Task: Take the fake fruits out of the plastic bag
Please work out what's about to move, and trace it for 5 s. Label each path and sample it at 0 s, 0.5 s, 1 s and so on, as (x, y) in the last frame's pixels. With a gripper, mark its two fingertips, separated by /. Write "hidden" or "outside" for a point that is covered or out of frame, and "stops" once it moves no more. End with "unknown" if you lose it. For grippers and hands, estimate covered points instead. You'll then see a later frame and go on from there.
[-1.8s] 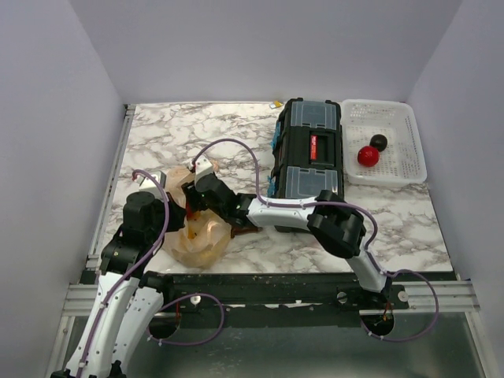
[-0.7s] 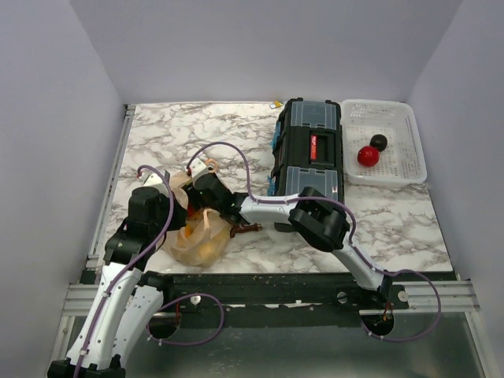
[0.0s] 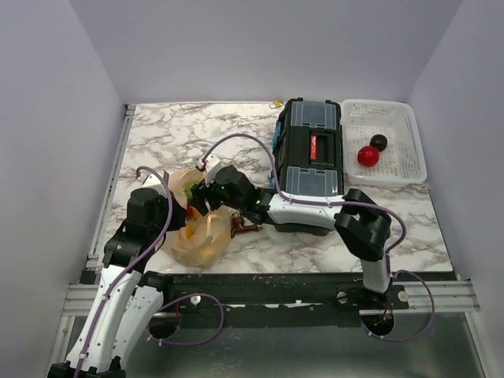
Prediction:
round green fruit: (194, 190) (207, 195) (243, 145) hidden hidden (379, 157) stops
red apple: (368, 156) (368, 156) (368, 156) (368, 156) (366, 157) (360, 156) stops
robot's right gripper: (191, 201)/(205, 188) (205, 204)/(218, 190) (235, 152)/(254, 142) (345, 101)/(366, 108) (377, 142)/(391, 154) (373, 152)/(386, 164) (371, 152)/(384, 164) (371, 145)/(389, 161) (346, 114)/(367, 126) (243, 157)/(261, 147) (200, 205)/(210, 193)

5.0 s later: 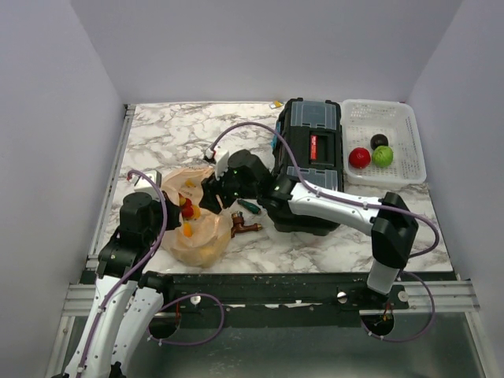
translucent orange plastic bag: (197, 217) (196, 218) (198, 222) (198, 222) (197, 217) (198, 208) (203, 205) stops
yellow mango: (205, 249) (205, 249) (204, 252) (203, 253) (201, 226) (204, 196) (207, 190) (205, 188) (205, 190) (203, 193) (202, 194)
bunch of small red fruits: (185, 208) (184, 208) (186, 210) (186, 210) (186, 202) (187, 194) (189, 191) (190, 191) (190, 191) hidden hidden
green-handled screwdriver: (244, 204) hidden (244, 204) (244, 204) (244, 204) (248, 197) (255, 183) (257, 172) (254, 163) (250, 156) (247, 152)
robot's left gripper: (179, 207)/(179, 207) (176, 206)/(176, 206) (178, 207)/(178, 207) (180, 207)/(180, 207) (185, 209)/(185, 209) (188, 197)/(188, 197) (188, 211)/(188, 211) stops
robot's right gripper: (199, 206)/(209, 194) (191, 210)/(202, 200) (212, 231)/(228, 213) (204, 245)/(221, 222) (203, 254)/(217, 239) (210, 225)/(223, 218) (197, 223)/(217, 208) (200, 199)/(212, 193) (197, 193)/(210, 186) (199, 194)/(214, 186) (201, 196)/(214, 188)

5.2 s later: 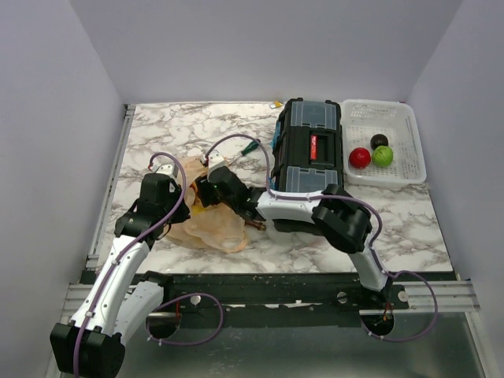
yellow mango: (202, 193) (207, 194) (209, 190) (221, 174) (243, 154) hidden hidden hidden hidden (371, 167) (372, 165)
robot's right gripper: (199, 193)/(212, 186) (200, 200)/(213, 192) (209, 199)/(222, 190) (206, 210)/(217, 200) (237, 163)/(253, 155) (342, 120)/(358, 128) (369, 145)/(378, 158) (381, 153)/(388, 167) (379, 154)/(386, 168) (376, 152)/(386, 170) (361, 135)/(376, 151)

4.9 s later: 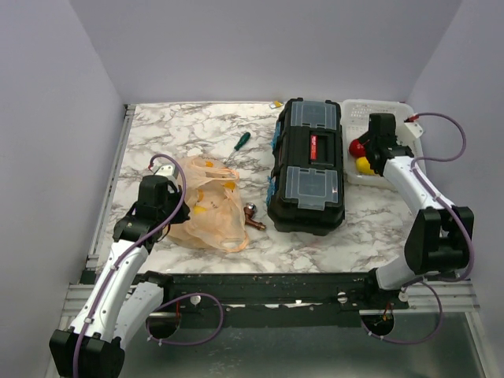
bunch of small red fruits: hidden hidden hidden (187, 197) hidden hidden hidden hidden hidden (191, 202) (198, 206)
robot's left gripper: (189, 208)/(189, 208) (187, 207)/(187, 207) (175, 210)/(175, 210) (169, 211)/(169, 211) (173, 211)/(173, 211) (174, 211)/(174, 211) (174, 210)/(174, 210) (175, 210)/(175, 210) (174, 209)/(174, 209) (164, 205)/(164, 205) (160, 204)/(160, 204)
robot's right gripper: (369, 140)/(383, 158) (278, 137)/(298, 139) (208, 218)/(223, 207) (195, 213)/(206, 206) (180, 202)/(193, 195) (178, 202)/(194, 194) (181, 199)/(191, 194) (187, 198)/(194, 193) (190, 189)/(198, 184) (199, 192)/(207, 187) (214, 200)/(222, 194)

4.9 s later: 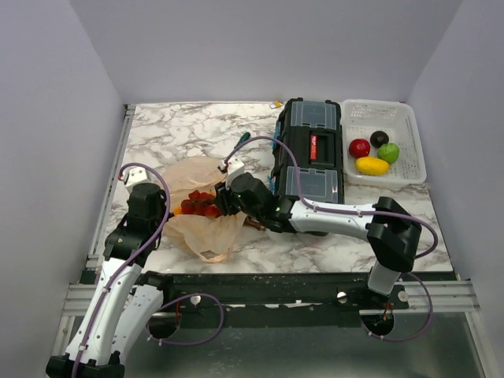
translucent orange plastic bag: (201, 208) (202, 218) (202, 219) (198, 220) (200, 221) (195, 216) (193, 214) (186, 210) (170, 203) (174, 203) (180, 203)
bunch of small red fruits: (201, 205) (188, 209) (182, 223) (185, 238) (176, 242) (191, 235) (190, 228) (196, 230) (207, 222) (212, 195) (224, 162)
robot's left gripper: (161, 204)/(161, 204) (163, 205)/(163, 205) (163, 203)/(163, 203) (146, 205)/(146, 205) (150, 206)/(150, 206) (137, 206)/(137, 206) (156, 204)/(156, 204) (141, 203)/(141, 203) (132, 206)/(132, 206) (142, 205)/(142, 205) (159, 202)/(159, 202)
robot's right gripper: (215, 200)/(223, 194) (194, 202)/(201, 197) (186, 206)/(191, 200) (192, 235)/(194, 229) (179, 226)/(177, 221) (195, 216)/(194, 210) (182, 208)/(180, 200) (216, 231)/(218, 225) (226, 210)/(232, 205) (216, 188)/(222, 183) (223, 155)/(231, 150)

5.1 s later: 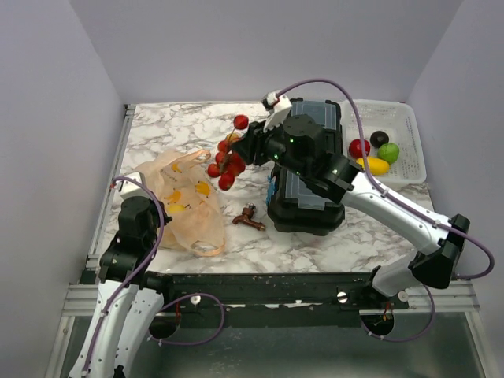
translucent orange plastic bag: (181, 203) (181, 202) (181, 202) (181, 202) (181, 202) (181, 202) (181, 202) (181, 202) (191, 189) (198, 193) (195, 202)
bunch of small red fruits: (228, 155) (276, 124) (372, 110) (377, 138) (376, 147) stops
robot's left gripper: (161, 202)/(161, 202) (165, 202)/(165, 202) (166, 202)/(166, 202) (166, 202)/(166, 202) (167, 202)/(167, 202) (168, 202)/(168, 202) (168, 202)/(168, 202) (170, 201)/(170, 201) (179, 177)/(179, 177) (185, 174)/(185, 174) (149, 183)/(180, 180)
robot's right gripper: (234, 143)/(243, 139) (297, 103)/(309, 104) (393, 94)/(402, 101) (390, 135)/(397, 141) (377, 148)/(383, 153) (369, 131)/(388, 145) (273, 130)/(298, 130) (197, 223)/(215, 207) (195, 228)/(214, 214) (180, 221)/(181, 221) (163, 211)/(166, 210)

